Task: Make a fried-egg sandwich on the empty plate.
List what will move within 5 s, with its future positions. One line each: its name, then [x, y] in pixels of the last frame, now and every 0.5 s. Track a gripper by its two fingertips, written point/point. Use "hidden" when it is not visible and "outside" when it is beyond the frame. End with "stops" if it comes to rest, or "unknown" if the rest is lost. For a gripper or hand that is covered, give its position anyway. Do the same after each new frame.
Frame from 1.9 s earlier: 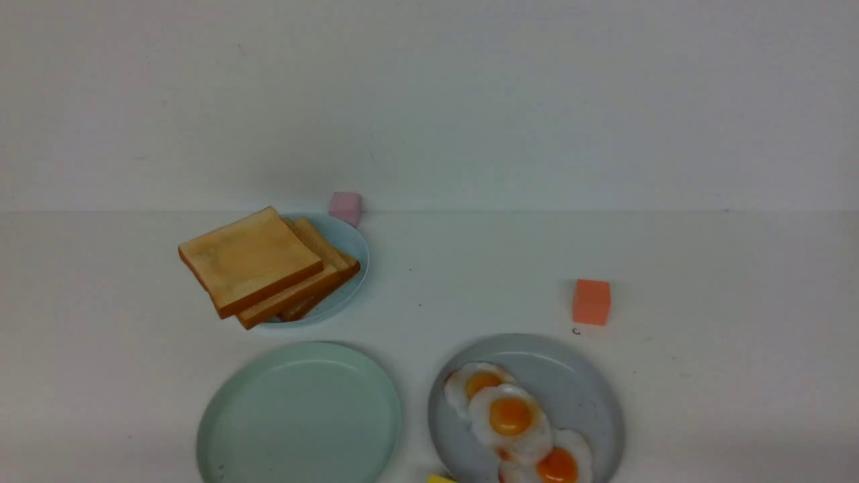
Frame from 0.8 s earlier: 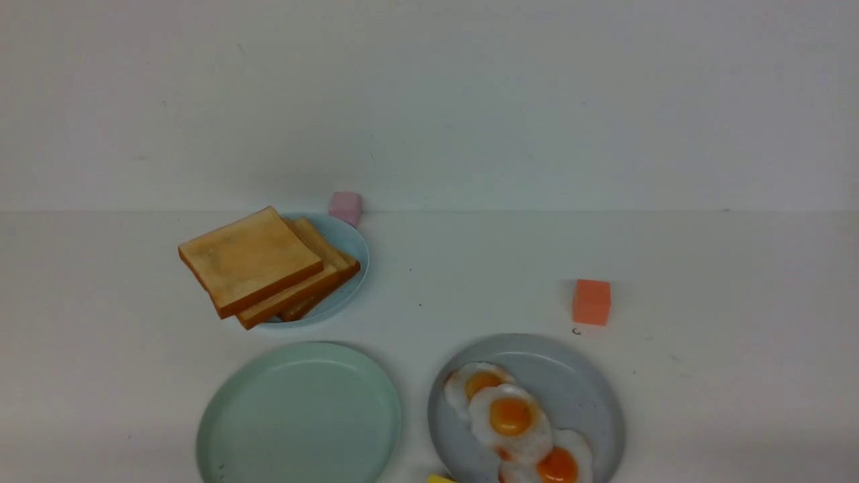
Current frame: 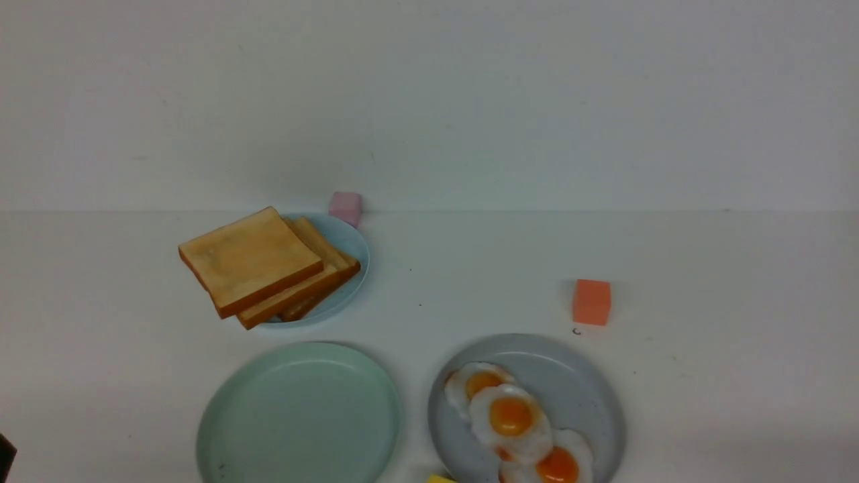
toast slice: [251, 262] [251, 262] [251, 262] [251, 262] [251, 262] [252, 260] [257, 270] [280, 326] [295, 372] [297, 402] [299, 427]
robot's left gripper: outside/[2, 453] outside outside [48, 202]/[78, 186] [185, 268]/[205, 248] [182, 290]/[212, 261] [205, 277]/[220, 264] [201, 199]/[208, 194] [217, 408]/[226, 404] [230, 432]/[256, 417] [215, 397]/[260, 384]
robot's right gripper: outside outside outside outside [616, 325]/[636, 326] [574, 293]/[596, 291] [562, 308]/[582, 307] [574, 327]/[593, 324] [579, 324]/[598, 320] [561, 333]/[586, 328] [535, 394]/[564, 386]

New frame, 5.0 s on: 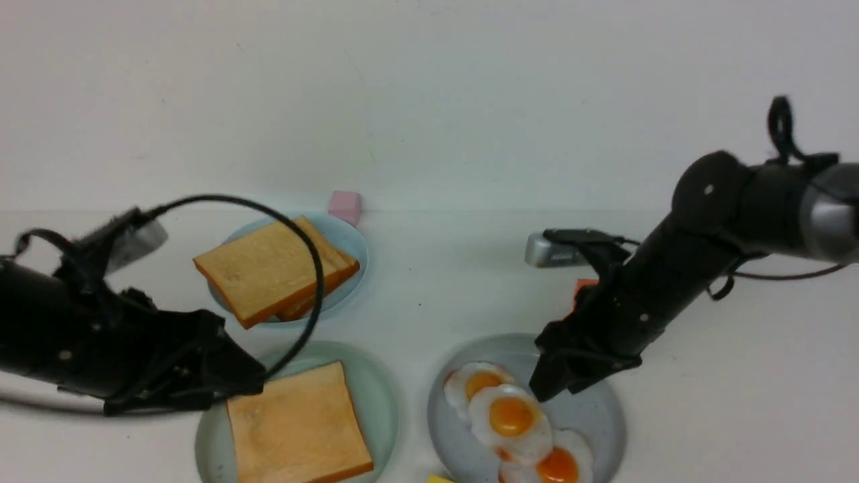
toast slice: [267, 272] [267, 272] [267, 272] [267, 272] [267, 272] [267, 272] [267, 272] [268, 270] [278, 282] [309, 355] [289, 419]
fried egg: [510, 423] [501, 408] [453, 352] [288, 407] [298, 415] [298, 415] [298, 415] [298, 415] [298, 415] [298, 415] hidden
robot's left gripper: [215, 397]/[260, 384] outside outside outside [118, 381]/[118, 381] [174, 307]/[190, 297] [201, 283]/[240, 256] [214, 299]/[245, 273] [220, 254]/[224, 250] [246, 370]/[252, 366] [233, 436]/[239, 432]
robot's right gripper: [535, 394]/[564, 386] [519, 412]/[531, 411] [473, 304]/[475, 304] [314, 386]/[323, 380] [320, 305]/[365, 268] [506, 295]/[560, 248] [547, 403]/[583, 333] [542, 399]/[578, 328] [541, 401]/[577, 331] [511, 431]/[550, 365] [512, 438]/[550, 371]

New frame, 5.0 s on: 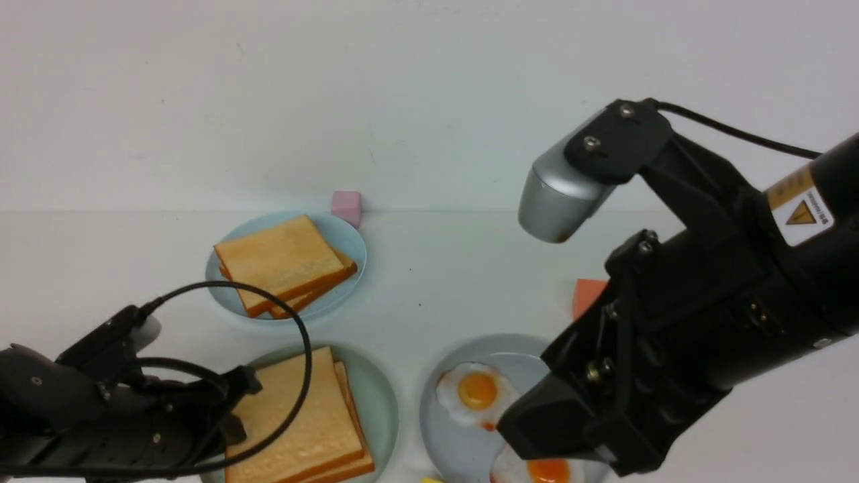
robot's left gripper: [233, 436]/[239, 432] [217, 424]/[262, 395] outside outside outside outside outside stops
robot's right gripper: [512, 438]/[550, 371] [554, 388]/[554, 388] [767, 420]/[767, 420] outside outside outside outside outside outside outside outside

